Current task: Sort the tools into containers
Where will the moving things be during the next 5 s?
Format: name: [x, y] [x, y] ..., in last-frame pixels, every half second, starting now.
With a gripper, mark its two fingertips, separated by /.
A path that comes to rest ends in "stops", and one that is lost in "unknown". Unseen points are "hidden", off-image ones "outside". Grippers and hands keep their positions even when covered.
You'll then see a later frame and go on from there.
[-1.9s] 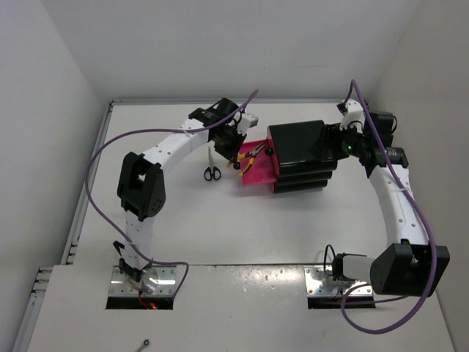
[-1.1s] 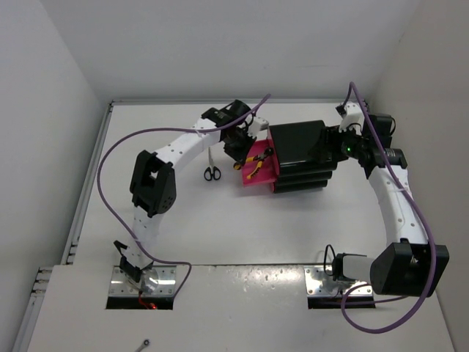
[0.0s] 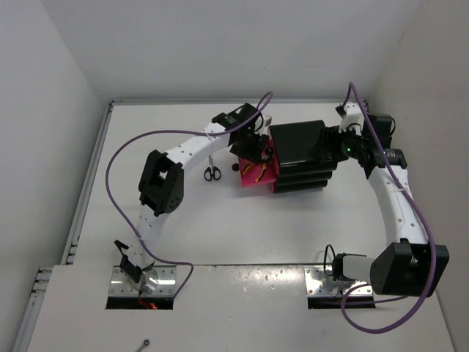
pink drawer with black knob: [260, 163] [258, 163] [258, 163] [258, 163] [258, 163] [258, 163] [262, 162] [269, 161] [283, 158] [292, 157] [292, 157]
robot's left gripper: [245, 157]/[258, 163] [242, 140]/[251, 144] [208, 169]/[215, 167] [219, 168]/[220, 164] [224, 168]/[225, 164] [229, 172]/[230, 167] [236, 172]/[236, 170] [242, 167]/[242, 166] [253, 166]/[253, 165] [265, 166]/[266, 165] [260, 172]/[263, 168]
robot's right gripper: [310, 152]/[326, 148] [310, 153]/[326, 149] [308, 152]/[324, 149] [306, 153]/[322, 150] [305, 154]/[321, 152] [305, 154]/[321, 152] [305, 154]/[321, 152] [305, 154]/[321, 152] [305, 154]/[321, 152] [304, 154]/[319, 151] [301, 154]/[316, 150]

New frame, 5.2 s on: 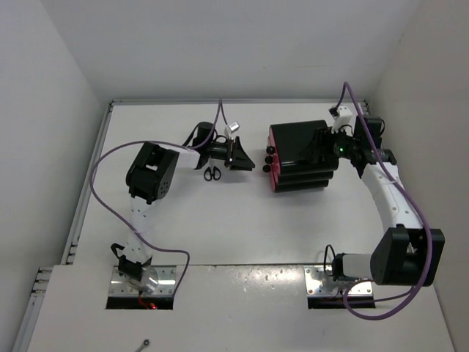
pink drawer with black knob: [289, 166] [289, 166] [289, 166] [289, 166] [285, 167] [274, 169] [261, 170] stops
robot's left gripper: [252, 168]/[254, 166] [256, 168]/[259, 164] [260, 171]/[263, 166] [264, 169]/[267, 165] [267, 171]/[269, 168] [247, 172]/[250, 169] [235, 175]/[240, 170] [222, 156]/[230, 156] [199, 160]/[205, 163] [194, 160]/[200, 165] [200, 162]/[206, 168]

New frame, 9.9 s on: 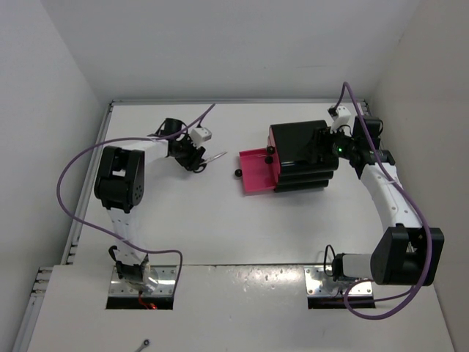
black-handled scissors: [207, 161] [207, 165] [211, 157] [235, 167] [249, 169] [256, 170] [263, 173] [260, 178] stops
robot's left gripper: [192, 160]/[198, 167] [192, 167]/[198, 172] [194, 157]/[201, 162] [218, 167]/[226, 172] [232, 168]/[241, 173] [239, 172]/[247, 176] [249, 175]/[257, 178] [246, 171]/[259, 177] [234, 156]/[243, 165] [212, 187]/[216, 198] [219, 178]/[222, 189]

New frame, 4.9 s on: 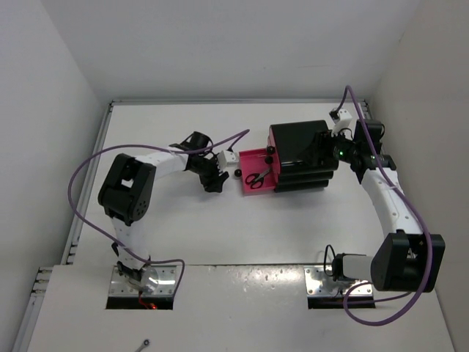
black-handled scissors: [259, 178] [259, 178] [260, 178] [266, 177] [273, 175] hidden hidden hidden hidden hidden hidden
pink drawer with black knob: [261, 170] [261, 170] [262, 170] [268, 169] [278, 168] [285, 167] [290, 167] stops
robot's left gripper: [218, 179]/[221, 190] [230, 165]/[233, 176] [240, 168]/[242, 178] [246, 168]/[248, 176] [258, 162]/[260, 169] [264, 163]/[266, 170] [268, 164]/[271, 170] [271, 171]/[275, 176] [268, 172]/[273, 176] [244, 164]/[251, 170] [244, 170]/[250, 169]

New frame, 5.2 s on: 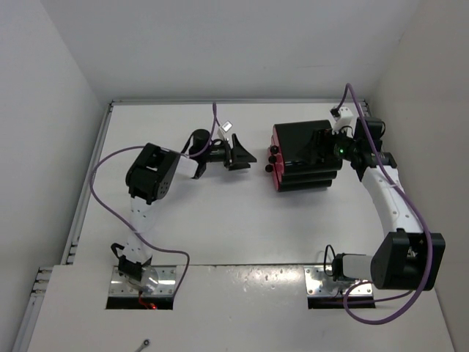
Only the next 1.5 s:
robot's left gripper: [249, 165]/[255, 159] [258, 153]/[260, 144] [270, 155]/[271, 146] [266, 159]/[267, 150]

